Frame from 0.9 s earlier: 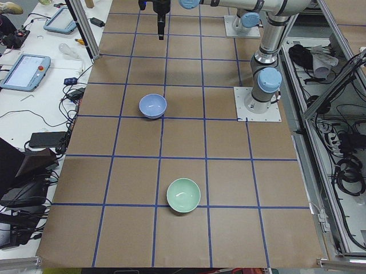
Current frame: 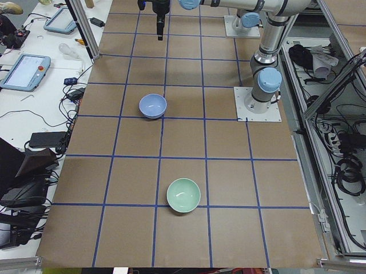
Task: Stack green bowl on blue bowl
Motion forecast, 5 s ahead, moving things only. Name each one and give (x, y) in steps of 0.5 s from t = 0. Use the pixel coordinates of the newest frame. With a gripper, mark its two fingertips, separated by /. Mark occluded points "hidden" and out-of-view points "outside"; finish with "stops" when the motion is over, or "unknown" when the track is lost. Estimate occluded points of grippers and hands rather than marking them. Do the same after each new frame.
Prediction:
green bowl: (184, 195) (184, 195) (184, 195) (184, 195) (184, 195) (184, 195) (183, 195) (183, 194) (182, 193) (180, 192) (177, 190)
robot's left gripper: (160, 41)/(162, 29) (161, 53)/(167, 41) (162, 94)/(174, 81) (167, 139)/(185, 129) (169, 175)/(189, 171) (182, 192)/(202, 191) (186, 194)/(205, 194) (186, 194)/(204, 195) (189, 194)/(199, 195) (192, 196)/(195, 196) (193, 194)/(194, 195)

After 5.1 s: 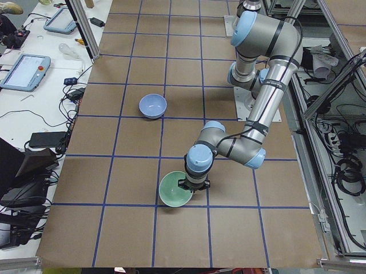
green bowl: (176, 189) (161, 153) (145, 118) (139, 98) (144, 100) (150, 101) (152, 102) stops
robot's left gripper: (192, 191)/(193, 191) (178, 163)/(179, 163) (157, 118)/(158, 119) (154, 96)/(155, 96) (160, 100)/(160, 100) (164, 104)/(165, 104) (155, 102)/(166, 103) (152, 84)/(169, 82) (159, 55)/(175, 49) (165, 45)/(175, 35) (170, 44)/(173, 32)

